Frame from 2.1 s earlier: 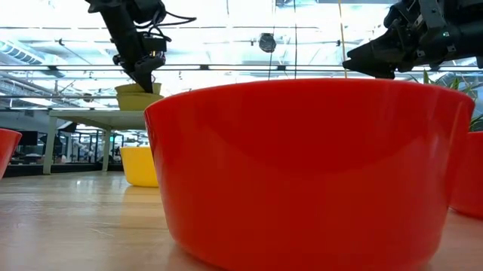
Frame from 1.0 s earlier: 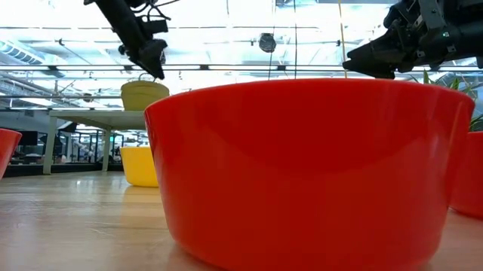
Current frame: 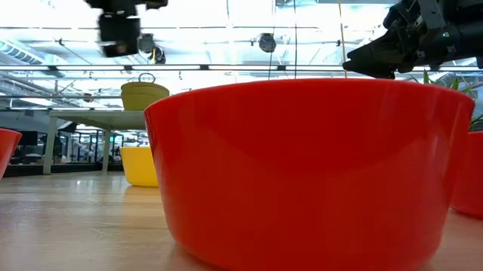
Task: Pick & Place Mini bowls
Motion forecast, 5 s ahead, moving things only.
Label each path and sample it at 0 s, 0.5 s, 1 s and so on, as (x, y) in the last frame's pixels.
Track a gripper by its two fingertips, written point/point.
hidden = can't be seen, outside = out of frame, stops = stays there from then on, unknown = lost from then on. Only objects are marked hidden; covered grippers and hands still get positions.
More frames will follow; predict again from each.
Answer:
yellow mini bowl: hidden hidden hidden hidden hidden (44, 131) (102, 68) (96, 79) (91, 90) (88, 96) (87, 98)
robot's left gripper: (136, 46)/(133, 16) (1, 65)/(11, 46) outside outside outside (49, 117)/(49, 117) (108, 64)/(108, 64) (118, 72)/(118, 72) (104, 87)/(104, 87) (87, 98)/(87, 98) (93, 102)/(94, 102)
robot's right gripper: (346, 63)/(343, 71) (347, 65)/(343, 73) (347, 67)/(344, 74) (347, 67)/(344, 74) (347, 67)/(344, 74) (348, 70)/(344, 78) (344, 74)/(343, 81) stops

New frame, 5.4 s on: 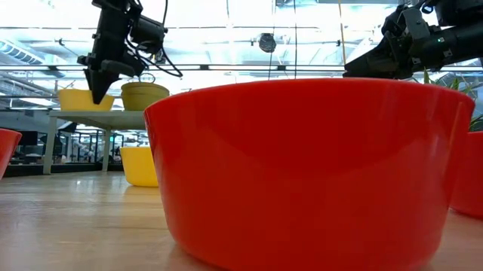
yellow mini bowl: (157, 166) (157, 166) (157, 166) (157, 166) (157, 166) (157, 166) (157, 166) (157, 166) (174, 136) (162, 50) (100, 53)
robot's left gripper: (92, 102)/(93, 103) (89, 94)/(92, 95) (111, 74)/(116, 73) (161, 38)/(162, 29) (182, 28)/(178, 19) (181, 103)/(173, 103) (178, 150)/(170, 158) (177, 170)/(172, 177) (180, 143)/(180, 143) (169, 45)/(170, 45) (117, 58)/(117, 58)

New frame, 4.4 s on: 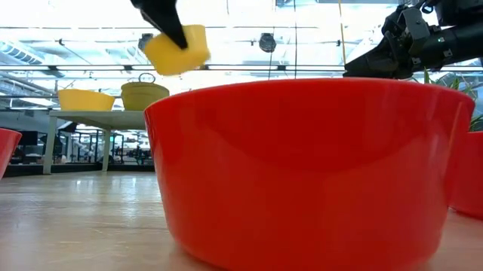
yellow mini bowl: (177, 50) (103, 50) (88, 69) (84, 78) (84, 87) (87, 94) stops
red mini bowl: (1, 154) (1, 154) (1, 154) (1, 154) (1, 154) (1, 154) (1, 154) (1, 154) (1, 154) (1, 154) (11, 145)
robot's left gripper: (186, 49)/(186, 49) (119, 54)/(119, 54) (100, 77)/(100, 77) (96, 85)/(97, 86) (99, 90)/(101, 92) (100, 83)/(110, 88) (127, 71)/(137, 70) (163, 62)/(171, 48) (96, 38)/outside outside outside

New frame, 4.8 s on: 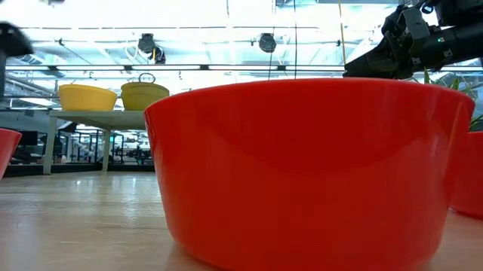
red mini bowl: (1, 154) (26, 132) (50, 110) (106, 80) (189, 53) (185, 83) (184, 97) stops
robot's left gripper: outside outside outside (165, 72)/(165, 71) (190, 63)/(190, 63) (174, 88)/(174, 88) (172, 102)/(173, 102) (169, 102)/(171, 102) (164, 102)/(170, 102) (162, 91)/(171, 91) (197, 60)/(204, 57)

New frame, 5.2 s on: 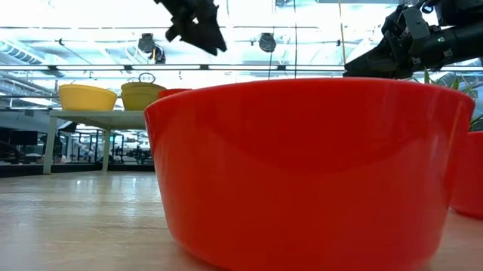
robot's left gripper: (218, 54)/(225, 50) (216, 51)/(218, 42) (210, 29)/(211, 16) (210, 29)/(210, 16) (211, 39)/(213, 27) (199, 54)/(201, 43) (194, 59)/(195, 48) (190, 61)/(191, 50) (189, 61)/(190, 51) (188, 62)/(189, 52) (178, 68)/(178, 58)
robot's right gripper: (344, 74)/(343, 81) (344, 74)/(343, 81) (342, 66)/(342, 73) (340, 38)/(338, 49) (313, 72)/(316, 83) (324, 116)/(330, 129) (332, 157)/(338, 167) (328, 166)/(328, 169) (320, 195)/(319, 195) (262, 143)/(262, 143) (194, 156)/(194, 156)

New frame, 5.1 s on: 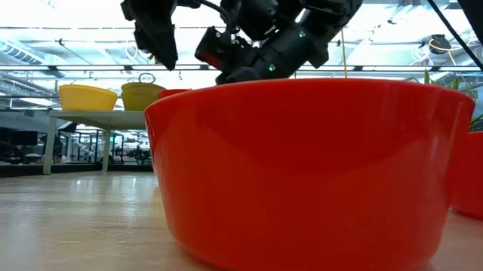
yellow mini bowl: hidden (183, 166) (183, 166) (183, 166) (172, 166) (172, 114) (161, 69) (113, 58) (87, 78) (85, 83) (85, 89)
robot's left gripper: (174, 69)/(175, 60) (170, 71)/(170, 63) (188, 93)/(185, 87) (178, 138)/(173, 136) (170, 175)/(160, 179) (182, 135)/(182, 134) (171, 58)/(171, 58) (129, 55)/(129, 55) (108, 77)/(108, 77) (101, 84)/(108, 84) (111, 73)/(125, 74)
robot's right gripper: (188, 154)/(188, 154) (232, 127)/(229, 127) (301, 13)/(295, 26) (347, 6)/(341, 20) (354, 24)/(347, 39) (353, 34)/(346, 49) (358, 0)/(347, 17) (352, 26)/(343, 41) (345, 31)/(337, 44) (345, 33)/(338, 46) (339, 27)/(334, 38)

